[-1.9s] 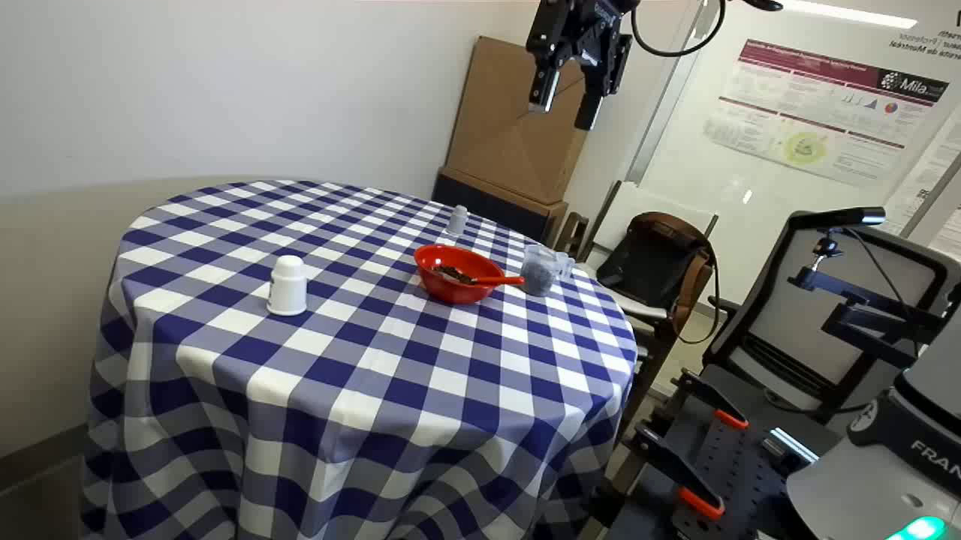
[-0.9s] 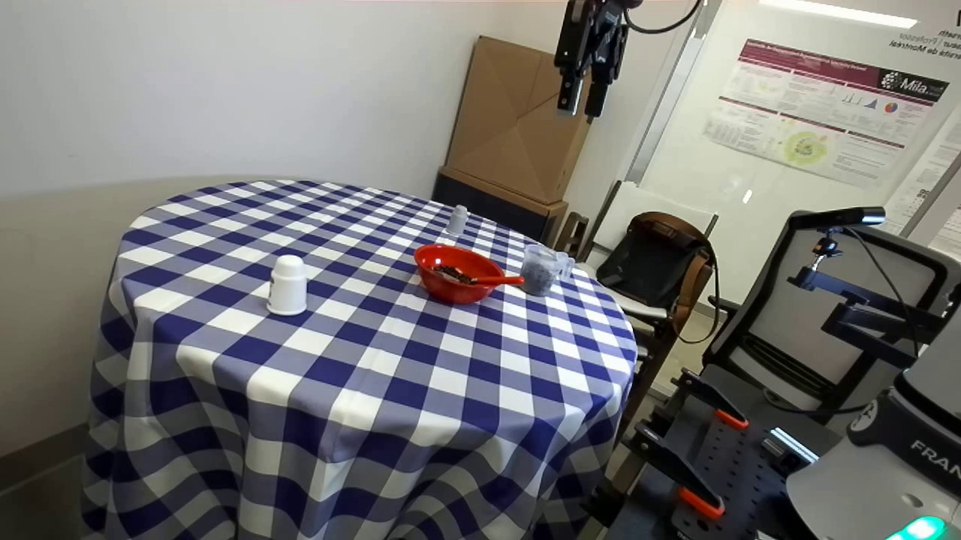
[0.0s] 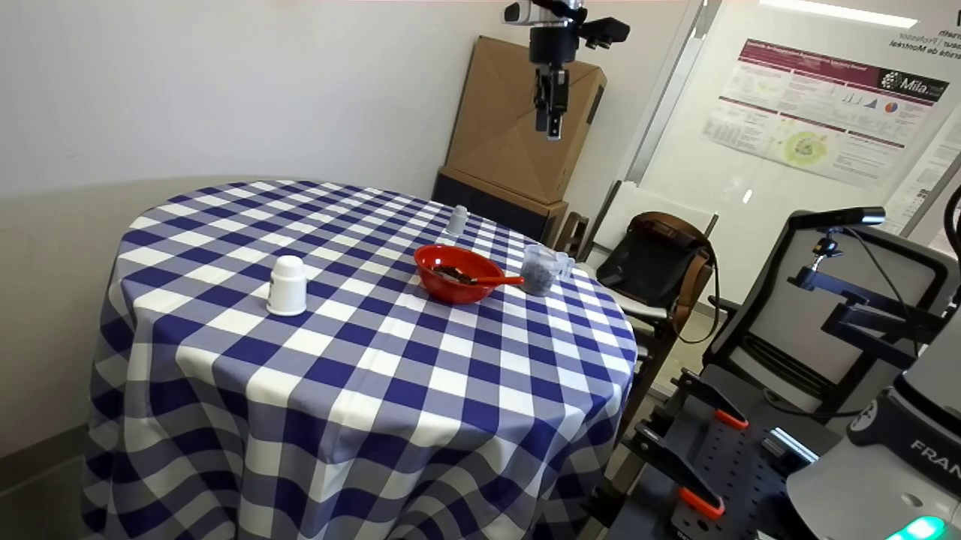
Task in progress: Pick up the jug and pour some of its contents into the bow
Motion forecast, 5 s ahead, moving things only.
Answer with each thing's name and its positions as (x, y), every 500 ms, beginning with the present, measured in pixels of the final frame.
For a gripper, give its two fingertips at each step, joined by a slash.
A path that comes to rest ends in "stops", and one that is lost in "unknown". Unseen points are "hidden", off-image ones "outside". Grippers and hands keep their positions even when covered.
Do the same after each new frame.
gripper: (543, 128)/(553, 138) (541, 151)/(561, 161) (553, 168)/(574, 178) (556, 203)/(578, 216) (568, 218)/(589, 233) (561, 220)/(581, 236) (554, 214)/(572, 229) (545, 233)/(563, 248) (550, 243)/(568, 257) stops

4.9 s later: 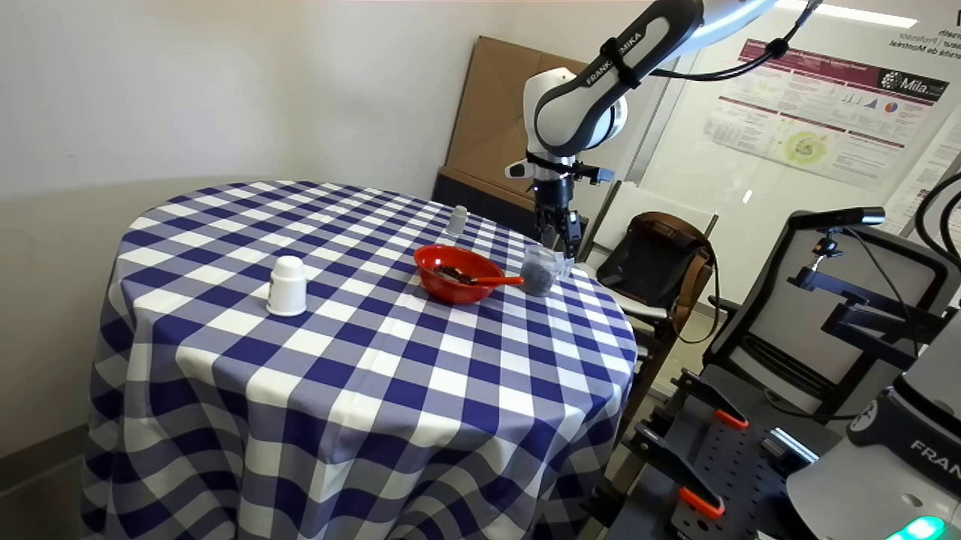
clear plastic measuring jug: (542, 270) (542, 270) (542, 270) (542, 269) (533, 256) (524, 243) (518, 230) (523, 216) (514, 215) (497, 221) (480, 216)
gripper: (549, 246)/(568, 259) (547, 247)/(570, 258) (557, 255)/(581, 265) (564, 261)/(578, 267) (562, 261)/(570, 265) (549, 248)/(555, 252) (550, 219)/(555, 224) (558, 197)/(564, 202) (548, 185)/(555, 191) (523, 201)/(530, 208) (505, 181)/(512, 190)

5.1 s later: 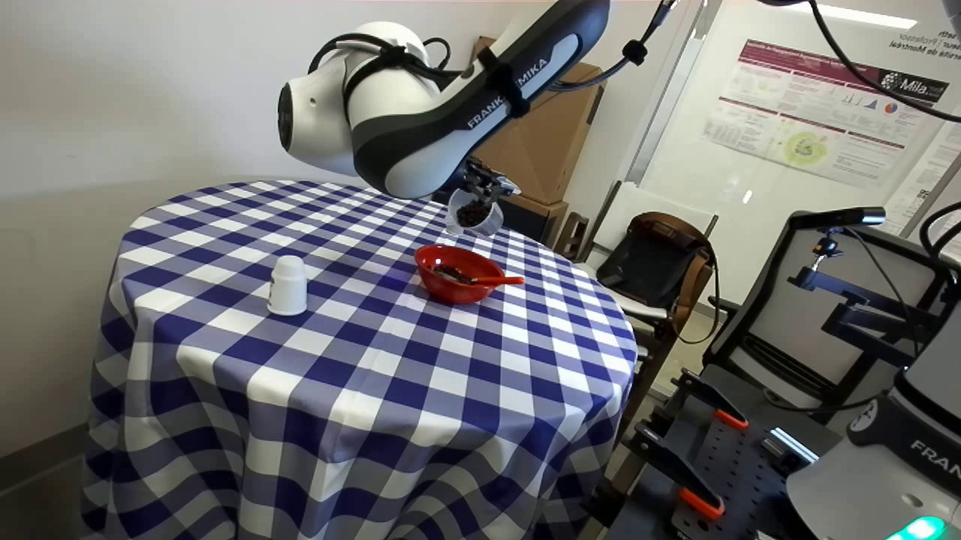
clear plastic measuring jug: (476, 214) (474, 211) (471, 208) (470, 207) (467, 208) (473, 209) (491, 216) (501, 226) (510, 233) (513, 217) (509, 200)
gripper: (502, 178)/(509, 187) (496, 174)/(504, 184) (492, 173)/(501, 183) (488, 173)/(498, 183) (483, 168)/(494, 178) (488, 168)/(499, 178) (509, 180)/(518, 190) (523, 198)/(529, 208) (536, 202)/(538, 212) (548, 195)/(547, 202) (546, 186)/(541, 189)

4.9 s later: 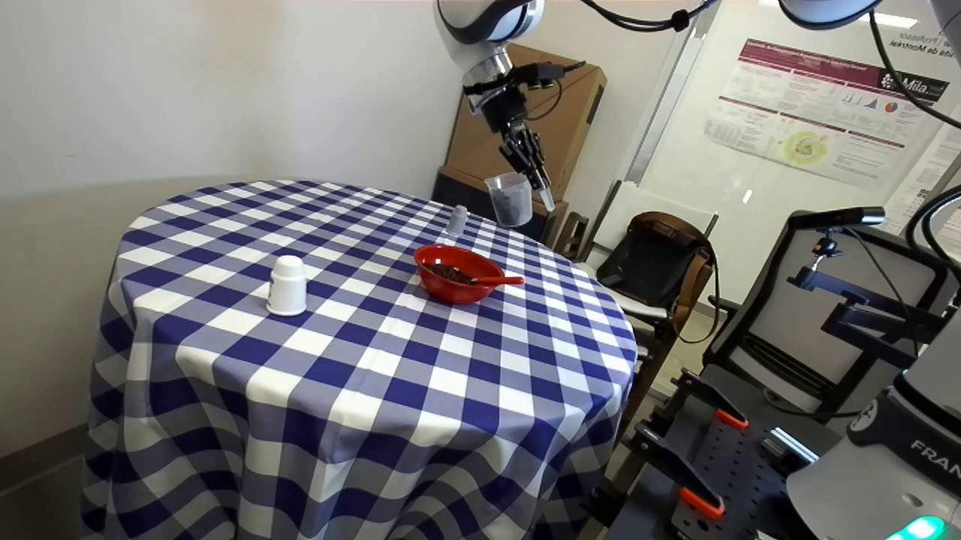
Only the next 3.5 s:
clear plastic measuring jug: (510, 199) (499, 200) (500, 212) (516, 237) (515, 252) stops
gripper: (547, 187)/(543, 191) (525, 191)/(518, 192) (531, 214)/(524, 214) (547, 239)/(540, 238) (546, 257)/(540, 257) (546, 253)/(528, 253) (544, 197)/(521, 197) (540, 167)/(507, 164)

